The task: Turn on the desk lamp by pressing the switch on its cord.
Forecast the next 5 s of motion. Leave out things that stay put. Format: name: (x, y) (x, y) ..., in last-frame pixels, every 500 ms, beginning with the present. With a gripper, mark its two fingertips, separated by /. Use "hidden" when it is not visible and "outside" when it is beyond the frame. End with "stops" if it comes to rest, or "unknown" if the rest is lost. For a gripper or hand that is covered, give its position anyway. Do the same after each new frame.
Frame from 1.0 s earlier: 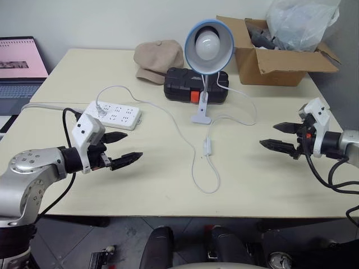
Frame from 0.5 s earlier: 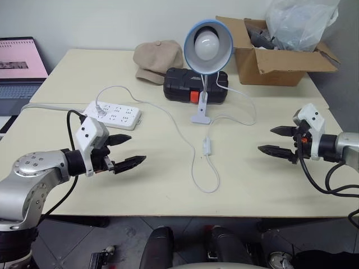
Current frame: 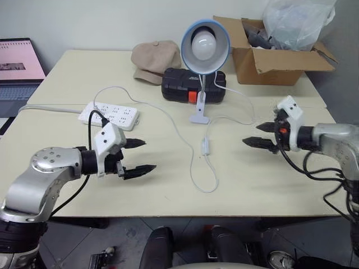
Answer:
white lamp cord switch: (206, 147) (206, 147) (206, 147) (206, 147) (206, 147) (209, 135) (214, 123) (210, 130) stops
left gripper: (146, 143)/(156, 166) (156, 146)/(165, 169) (163, 149)/(170, 173) (165, 150)/(172, 175) (165, 152)/(172, 177) (170, 139)/(178, 161) (192, 122)/(200, 137) (204, 125)/(213, 137) (208, 128)/(216, 138) (212, 133)/(219, 139) (213, 134)/(218, 140)
right gripper: (256, 127)/(242, 140) (216, 135)/(213, 138) (202, 136)/(199, 139) (199, 136)/(196, 139) (200, 137)/(198, 139) (205, 124)/(203, 125) (211, 110)/(209, 111) (206, 115)/(203, 117) stops

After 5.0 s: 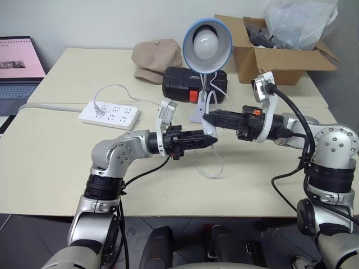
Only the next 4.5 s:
white lamp cord switch: (210, 129) (211, 131) (211, 132) (210, 134) (210, 134) (210, 133) (211, 134) (212, 135) (206, 137) (204, 138)
left gripper: (213, 134)/(218, 140) (211, 140)/(216, 146) (212, 132)/(220, 138) (214, 134)/(218, 138) (214, 136)/(218, 140) (207, 141)/(213, 153) (196, 141)/(201, 161) (186, 141)/(193, 164) (177, 137)/(186, 162) (170, 133)/(180, 156)
right gripper: (205, 115)/(203, 117) (206, 117)/(204, 118) (206, 117)/(204, 119) (204, 119)/(201, 120) (204, 119)/(201, 121) (204, 117)/(202, 119) (207, 120)/(205, 121) (209, 123)/(207, 125) (220, 118)/(213, 124) (238, 108)/(226, 123)

